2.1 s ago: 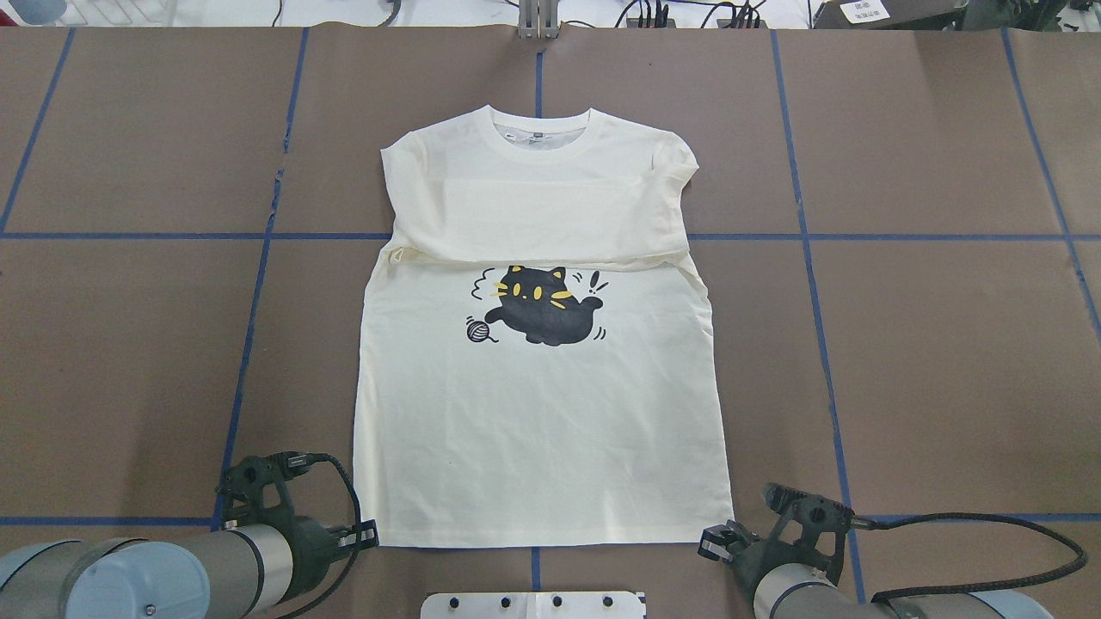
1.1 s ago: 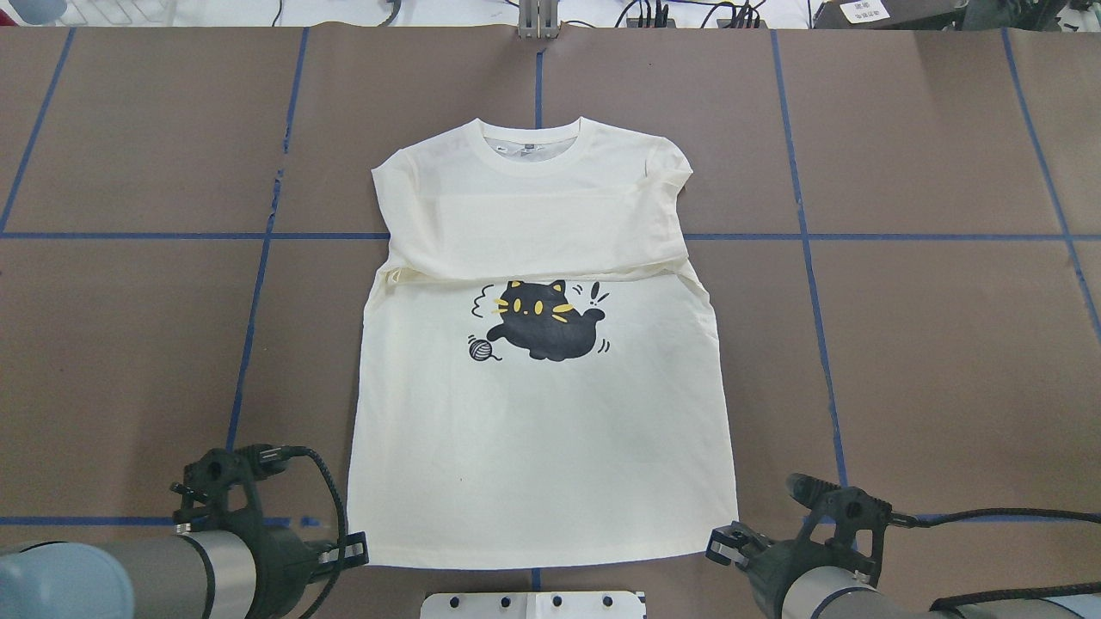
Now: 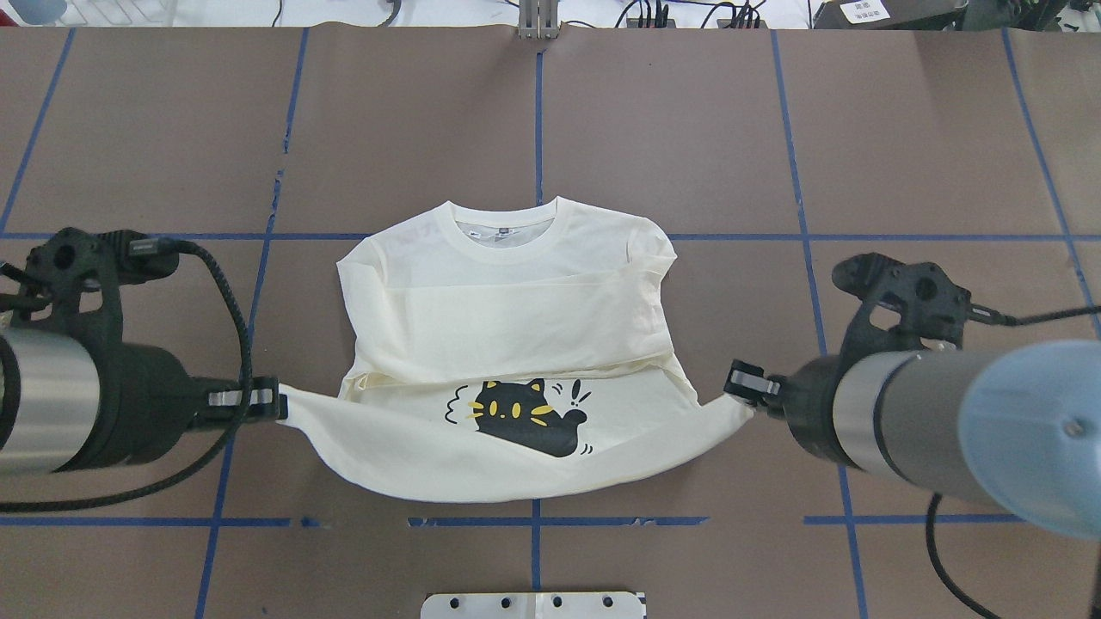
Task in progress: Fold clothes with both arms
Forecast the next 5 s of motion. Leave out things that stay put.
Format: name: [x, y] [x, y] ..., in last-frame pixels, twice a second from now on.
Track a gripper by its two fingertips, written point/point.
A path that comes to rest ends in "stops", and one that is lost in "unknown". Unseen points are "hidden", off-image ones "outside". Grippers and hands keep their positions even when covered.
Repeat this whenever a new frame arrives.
cream T-shirt with cat print: [513, 363] [514, 343] [514, 323] [512, 323] [509, 322] [509, 322] [509, 322] [509, 322] [509, 322] [509, 322] [497, 315]
robot's left gripper: [283, 405]/[284, 405] [325, 282]/[327, 282] [345, 242]/[346, 242] [341, 234]/[342, 234] [337, 239]/[339, 239] [307, 239]/[363, 243] [273, 320]/[338, 326] [299, 394]/[353, 394] [315, 404]/[351, 405] [326, 419]/[357, 420] [341, 423]/[345, 423]
robot's right gripper: [754, 399]/[755, 399] [713, 276]/[714, 276] [676, 250]/[676, 250] [681, 253]/[682, 253] [687, 257]/[689, 258] [657, 245]/[706, 258] [643, 245]/[707, 254] stops

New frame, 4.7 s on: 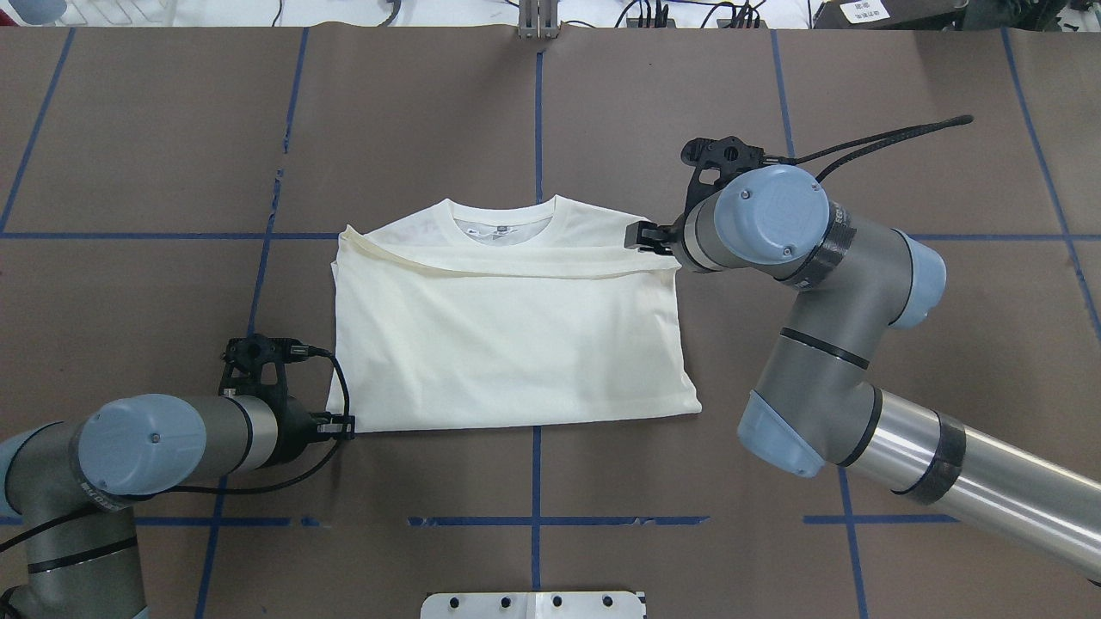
cream T-shirt with cat print: [509, 322] [491, 312] [473, 302] [454, 288] [439, 255] [433, 241] [433, 241] [433, 241] [433, 241] [433, 241] [447, 249]
robot's left gripper: [332, 421]/[353, 422] [341, 423]/[341, 423] [304, 357]/[304, 357] [273, 221]/[273, 221] [323, 122]/[324, 122] [305, 101]/[326, 105] [265, 109]/[321, 123] stops
robot's right gripper: [643, 246]/[707, 255] [644, 246]/[707, 256] [644, 246]/[708, 256] [644, 246]/[707, 256] [642, 246]/[706, 256] [623, 253]/[686, 264] [562, 257]/[616, 273] [545, 281]/[580, 292] [538, 299]/[569, 309] [548, 308]/[551, 309] [563, 311]/[564, 311]

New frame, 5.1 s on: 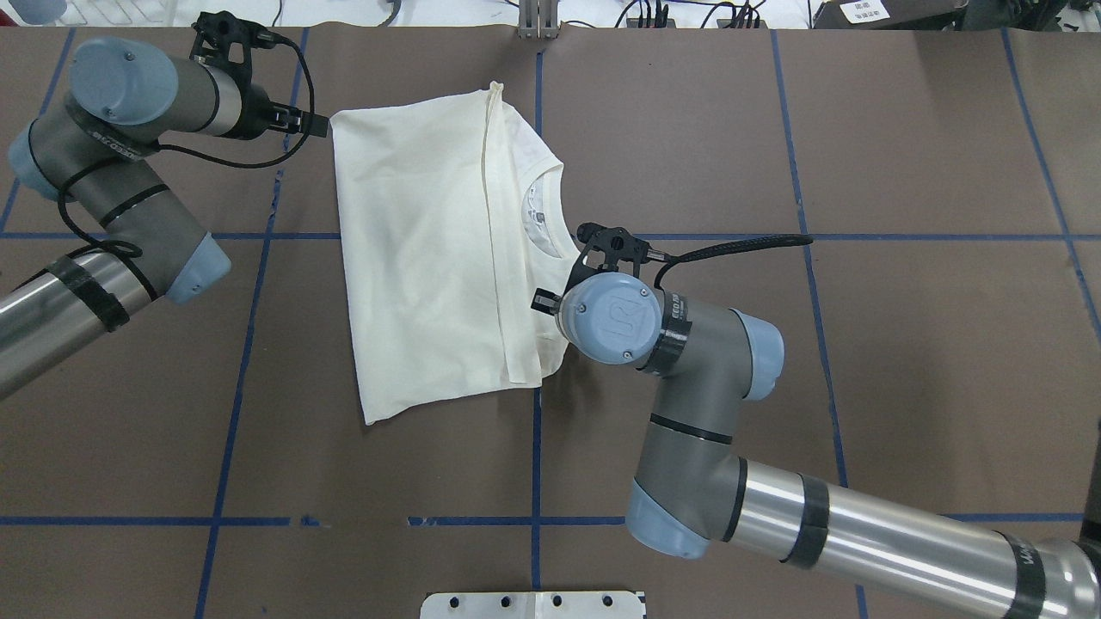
cream T-shirt with cat print: [451, 251] [513, 313] [531, 333] [540, 344] stops
robot's right gripper: [572, 316]/[573, 317] [629, 399]/[630, 399] [654, 436]/[664, 439] [617, 434]/[672, 439] [581, 464]/[650, 444] [580, 484]/[644, 454] [561, 508]/[624, 473] [560, 521]/[622, 484] [565, 520]/[625, 484] [578, 500]/[606, 484] [588, 489]/[592, 486]

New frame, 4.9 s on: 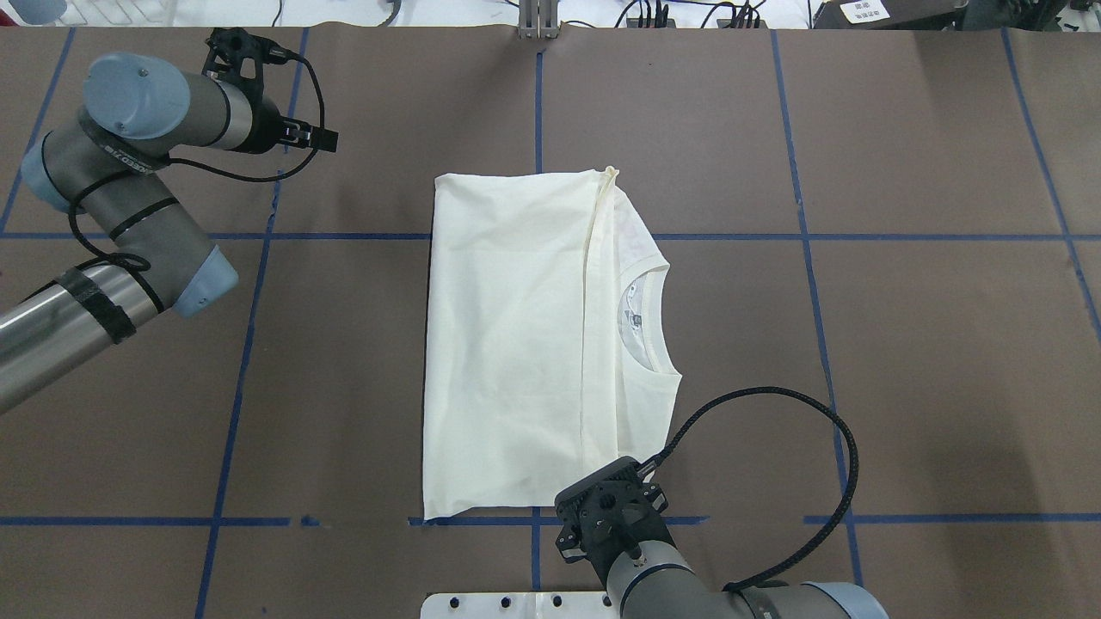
robot's left gripper: [279, 129]/[334, 143] [279, 129]/[334, 143] [284, 135]/[338, 149] [287, 138]/[340, 152] [290, 136]/[344, 149] [315, 186]/[369, 183] [331, 318]/[383, 297] [379, 422]/[424, 394] [410, 479]/[448, 456] [414, 508]/[453, 486] [425, 519]/[462, 499]
robot's right gripper: [587, 490]/[594, 485] [594, 486]/[596, 485] [640, 487]/[642, 486] [645, 495]/[661, 491] [606, 474]/[670, 464] [621, 431]/[682, 441] [645, 393]/[699, 420] stops

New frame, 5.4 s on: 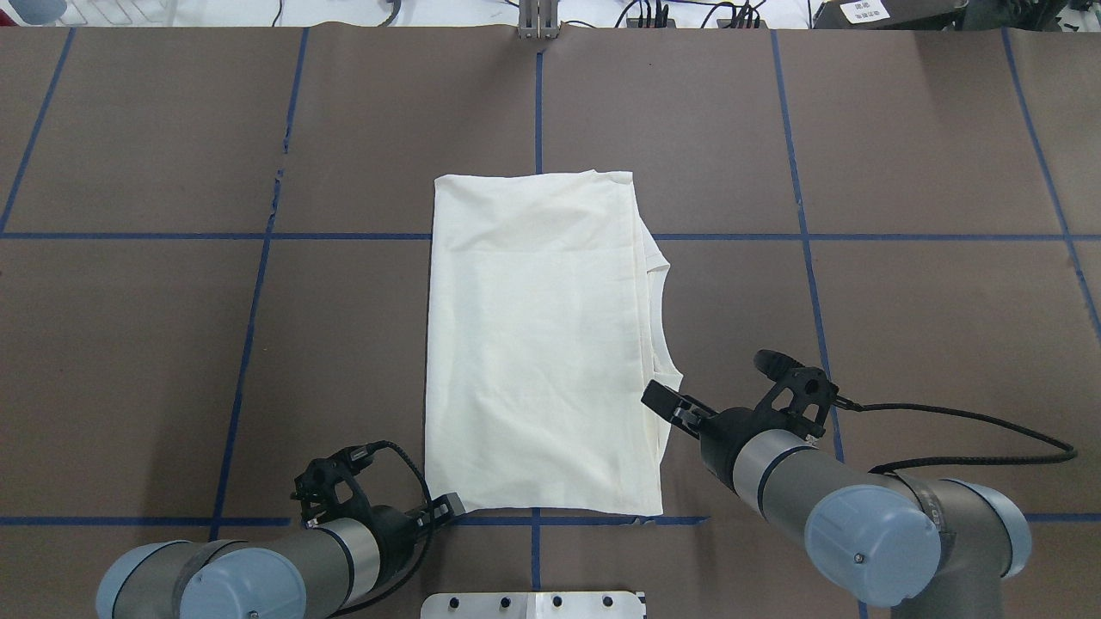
cream T-shirt with cat print: [544, 346] [544, 346] [544, 346] [544, 346] [544, 346] [544, 346] [544, 346] [544, 345] [544, 344] [536, 373] [528, 401]
robot's left gripper: [427, 523]/[463, 503] [436, 518]/[456, 507] [446, 509]/[447, 508] [447, 508]/[448, 507] [447, 508]/[448, 507] [448, 508]/[449, 507] [448, 508]/[449, 507] [448, 508]/[449, 507] [449, 507]/[450, 506] [446, 508]/[447, 507] [401, 533]/[402, 532]
robot's right gripper: [651, 388]/[704, 416] [651, 388]/[705, 417] [647, 389]/[700, 418] [627, 388]/[675, 418] [626, 405]/[674, 434] [627, 432]/[676, 459] [630, 449]/[677, 473] [641, 458]/[655, 465] [645, 453]/[648, 454] [646, 450]/[649, 452] [662, 489]/[665, 490]

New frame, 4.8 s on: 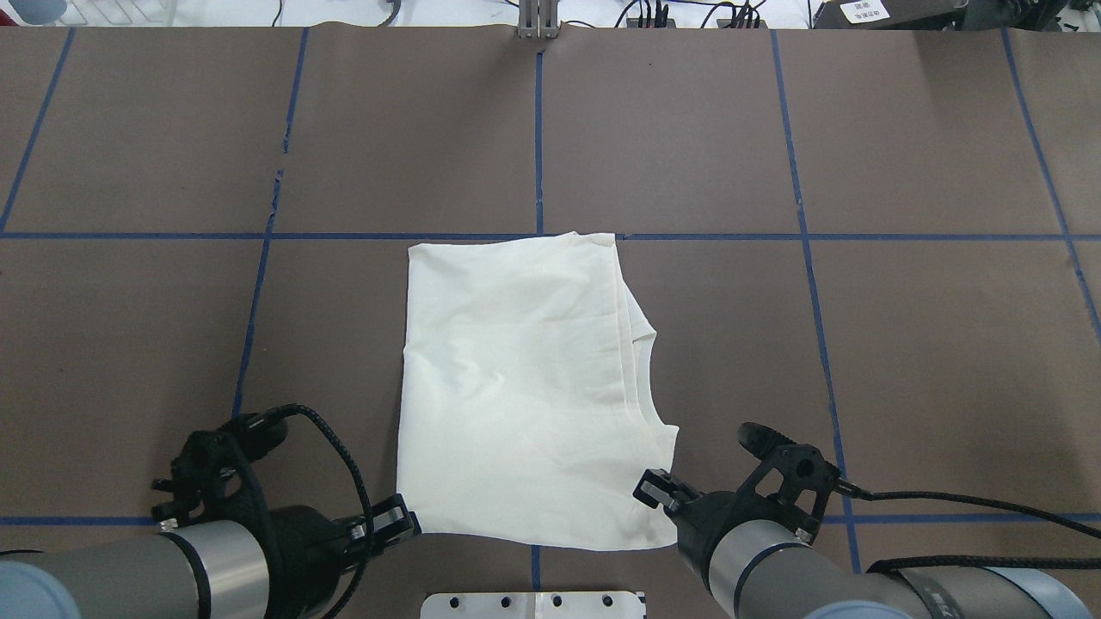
cream T-shirt with cat print: [530, 395] [524, 402] [521, 364] [523, 355] [525, 345] [526, 336] stops
robot's left gripper: [414, 524]/[415, 523] [405, 522]/[407, 522] [412, 416]/[413, 415] [410, 353]/[412, 352] [399, 305]/[400, 305] [404, 282]/[406, 282] [407, 281]/[408, 281] [390, 288]/[423, 282] [367, 278]/[434, 274] stops
robot's right gripper: [659, 478]/[661, 479] [647, 469]/[650, 470] [628, 384]/[630, 386] [619, 333]/[622, 334] [616, 300]/[618, 301] [607, 282]/[609, 283] [610, 285]/[614, 287] [595, 275]/[628, 287] [555, 276]/[620, 293] [544, 327]/[608, 328] [574, 285]/[634, 284]

